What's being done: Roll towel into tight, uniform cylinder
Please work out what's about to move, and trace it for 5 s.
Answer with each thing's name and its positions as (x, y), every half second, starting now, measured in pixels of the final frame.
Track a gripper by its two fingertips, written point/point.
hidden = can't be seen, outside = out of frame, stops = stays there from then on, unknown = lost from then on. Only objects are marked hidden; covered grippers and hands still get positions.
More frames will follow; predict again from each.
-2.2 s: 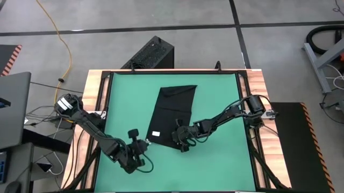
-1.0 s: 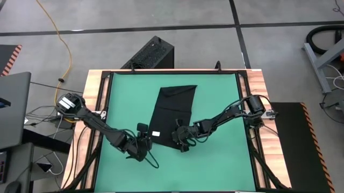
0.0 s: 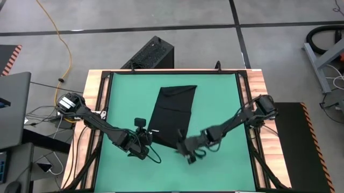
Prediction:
robot's left gripper: (150, 132)/(150, 132) (151, 132)/(151, 132) (152, 130)/(152, 130) (153, 130)/(153, 130) (153, 130)/(153, 130) (151, 132)/(151, 132) (147, 139)/(147, 139) (149, 141)/(149, 141) (146, 135)/(146, 135) (144, 131)/(144, 131) (140, 132)/(140, 132)
robot's right gripper: (175, 151)/(173, 145) (175, 151)/(174, 149) (176, 151)/(175, 151) (175, 149)/(175, 148) (177, 149)/(177, 149) (179, 150)/(179, 149) stops

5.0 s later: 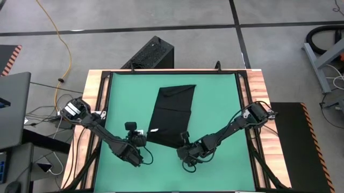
robot's left gripper: (140, 132)/(140, 132) (139, 136)/(139, 136) (131, 133)/(132, 136) (151, 139)/(151, 139) (153, 141)/(153, 141) (151, 139)/(151, 139) (151, 139)/(151, 139) (150, 138)/(150, 138) (150, 138)/(150, 138) stops
robot's right gripper: (180, 150)/(180, 150) (180, 150)/(180, 150) (180, 150)/(180, 150) (180, 150)/(180, 150) (180, 150)/(180, 150) (180, 151)/(180, 151) (181, 151)/(180, 149) (181, 152)/(180, 149) (181, 150)/(180, 148) (181, 159)/(180, 157) (183, 155)/(182, 153)

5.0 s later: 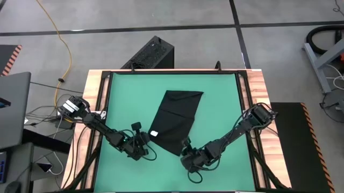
robot's left gripper: (152, 136)/(152, 136) (151, 136)/(151, 136) (151, 137)/(151, 137) (151, 137)/(151, 137) (151, 137)/(151, 137) (151, 137)/(151, 137) (151, 137)/(151, 137) (150, 138)/(150, 138) (151, 143)/(151, 143) stops
robot's right gripper: (183, 155)/(182, 153) (181, 153)/(180, 150) (183, 156)/(182, 154) (180, 155)/(179, 153) (180, 157)/(180, 156) (179, 157)/(179, 157) (180, 155)/(180, 154) (182, 157)/(182, 156) (188, 162)/(188, 162) (185, 155)/(184, 154) (165, 127)/(164, 123)

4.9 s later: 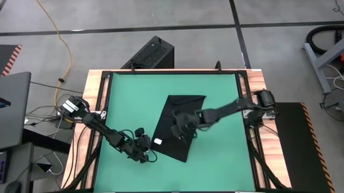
robot's right gripper: (170, 130)/(169, 126) (160, 128)/(157, 124) (160, 133)/(157, 129) (158, 134)/(155, 131) (158, 136)/(156, 133) (157, 134)/(157, 133) (155, 127)/(155, 127) (156, 122)/(154, 118) (160, 119)/(158, 115) stops

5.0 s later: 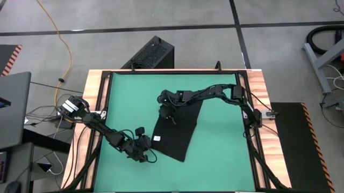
robot's left gripper: (151, 144)/(151, 144) (151, 144)/(151, 144) (151, 144)/(151, 144) (150, 145)/(150, 145) (150, 145)/(150, 145) (151, 143)/(151, 143) (151, 144)/(151, 144) (151, 144)/(151, 144) (151, 144)/(151, 144) (154, 150)/(154, 150) (155, 157)/(155, 158)
robot's right gripper: (162, 119)/(159, 115) (159, 116)/(159, 115) (159, 113)/(158, 111) (167, 122)/(163, 117) (197, 157)/(194, 152) (188, 162)/(184, 156) (186, 163)/(182, 156) (183, 159)/(180, 153) (182, 155)/(182, 155) (191, 160)/(191, 160) (192, 161)/(192, 161)

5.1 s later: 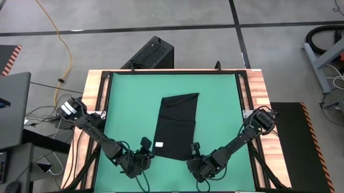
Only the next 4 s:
black towel with white label: (176, 127) (176, 127) (176, 127) (177, 127) (180, 128) (179, 133) (176, 108) (172, 73) (176, 82)
robot's left gripper: (156, 154)/(156, 156) (158, 152)/(155, 158) (154, 149)/(153, 154) (155, 147)/(155, 147) (157, 144)/(157, 144) (156, 137)/(156, 137) (155, 92)/(155, 92) (145, 42)/(145, 42) (149, 85)/(149, 85)
robot's right gripper: (192, 161)/(192, 161) (192, 161)/(192, 161) (192, 162)/(192, 161) (192, 163)/(192, 162) (191, 155)/(191, 154) (197, 145)/(196, 144) (195, 94)/(195, 94) (198, 46)/(198, 46) (194, 90)/(194, 90)

